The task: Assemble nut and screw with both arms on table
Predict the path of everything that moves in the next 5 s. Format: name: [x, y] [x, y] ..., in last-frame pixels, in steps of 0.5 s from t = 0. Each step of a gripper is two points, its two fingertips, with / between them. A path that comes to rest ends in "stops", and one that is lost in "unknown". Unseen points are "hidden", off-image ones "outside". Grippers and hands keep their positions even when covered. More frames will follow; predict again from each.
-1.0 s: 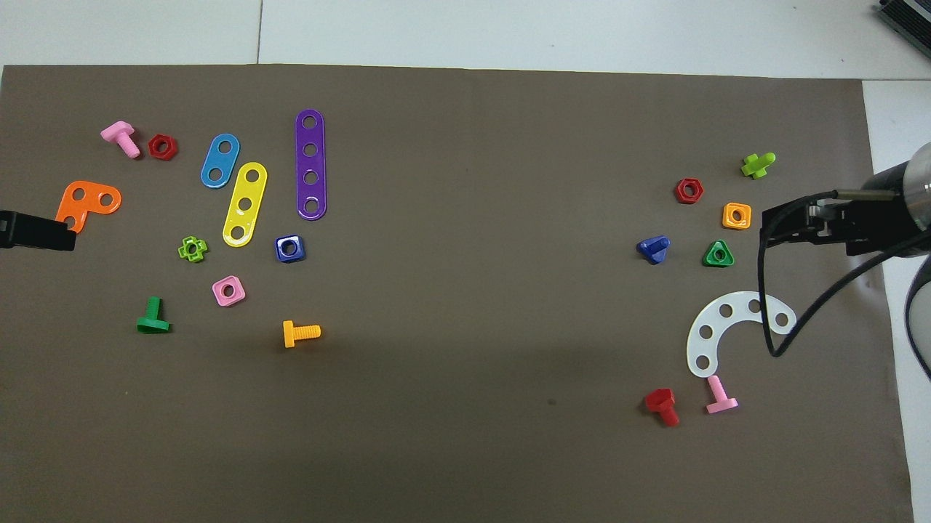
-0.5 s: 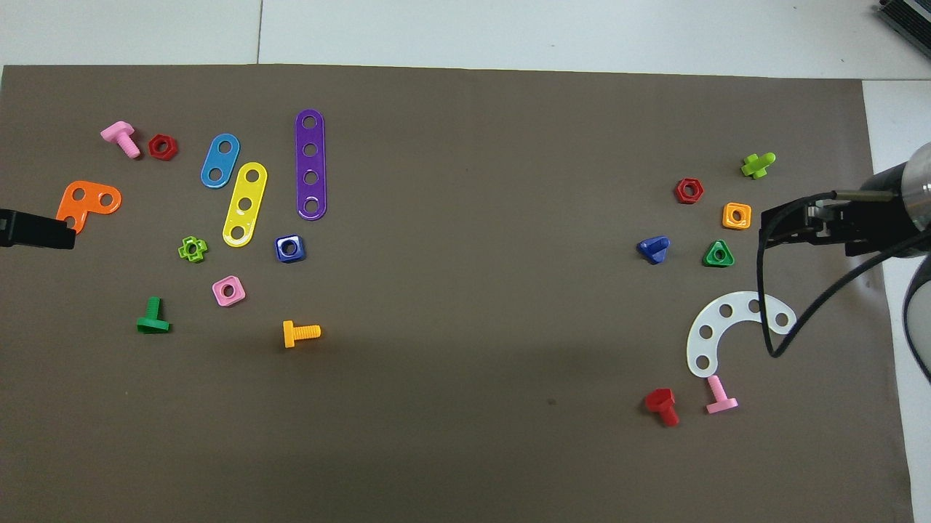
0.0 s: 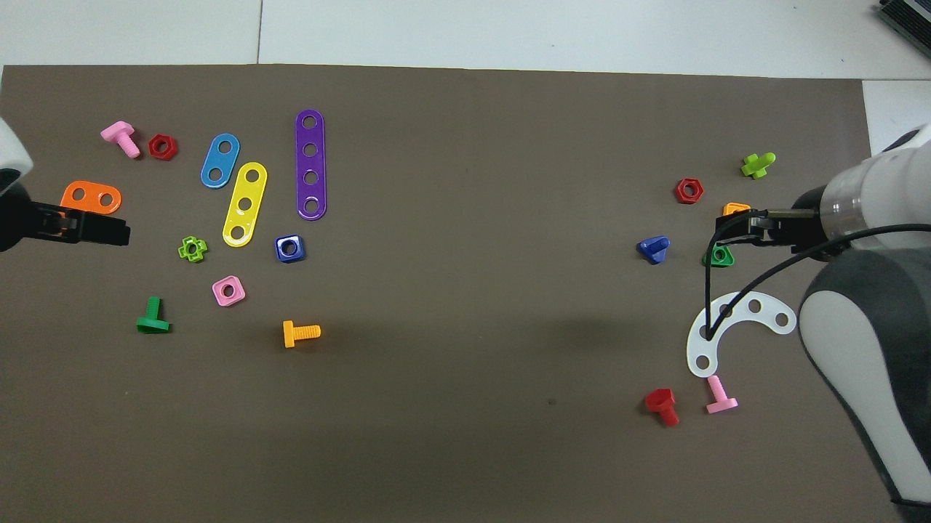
blue square nut: [289, 248] [289, 248] [289, 248] [290, 249] [291, 251] [287, 247] [270, 225] [242, 202] [246, 196] [293, 201] [420, 224]
blue triangular-head screw: [653, 248] [653, 248] [653, 248] [653, 248] [647, 246] [607, 236] [543, 231] hidden hidden hidden [464, 278]
robot's left gripper: [114, 233]/[36, 224] [244, 221]/[184, 217] [283, 227]/[230, 228] [309, 237]/[262, 239] [299, 246]/[274, 248] [299, 248]/[275, 249] [283, 222]/[256, 224] [255, 202]/[227, 205] [260, 195]/[232, 198] [343, 204]/[316, 208] [443, 226]/[415, 230]
robot's right gripper: [793, 244]/[723, 238] [731, 221]/[674, 217] [696, 232]/[648, 229] [683, 247]/[648, 245] [671, 243]/[657, 243] [619, 229]/[609, 228] [538, 233]/[527, 230] [488, 263]/[478, 259] [474, 278]/[460, 273] [505, 268]/[455, 250] [604, 257]/[547, 241]

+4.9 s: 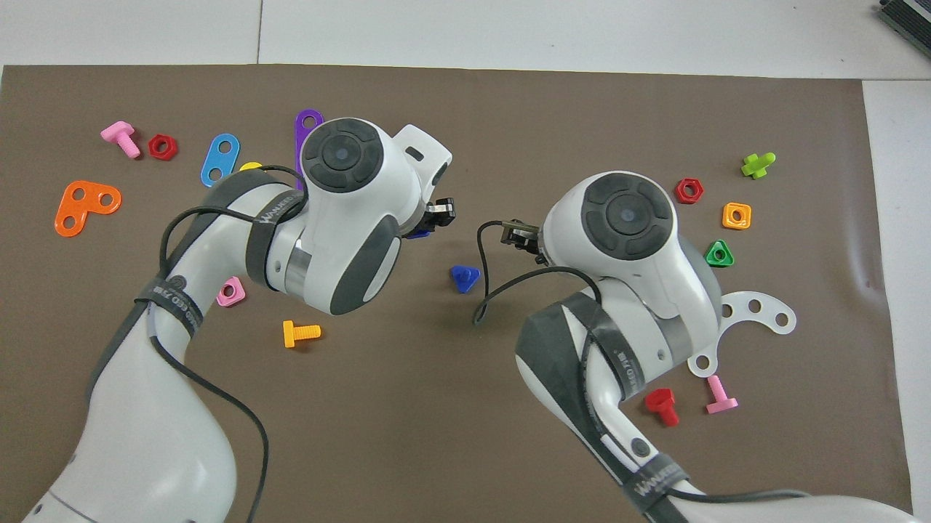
blue square nut: [420, 224] hidden hidden hidden hidden [464, 282] stops
robot's left gripper: [426, 222]/[399, 226] [474, 241]/[447, 245] [478, 266]/[451, 269] [478, 279]/[453, 282] [478, 281]/[452, 284] [482, 262]/[429, 270] [343, 216]/[281, 228] [187, 261]/[120, 268] [122, 267]/[49, 271] [96, 213]/[17, 217] [100, 209]/[21, 212]
robot's right gripper: [580, 259]/[524, 242] [714, 252]/[652, 234] [822, 231]/[750, 209] [854, 230]/[776, 212] [840, 241]/[762, 231] stops

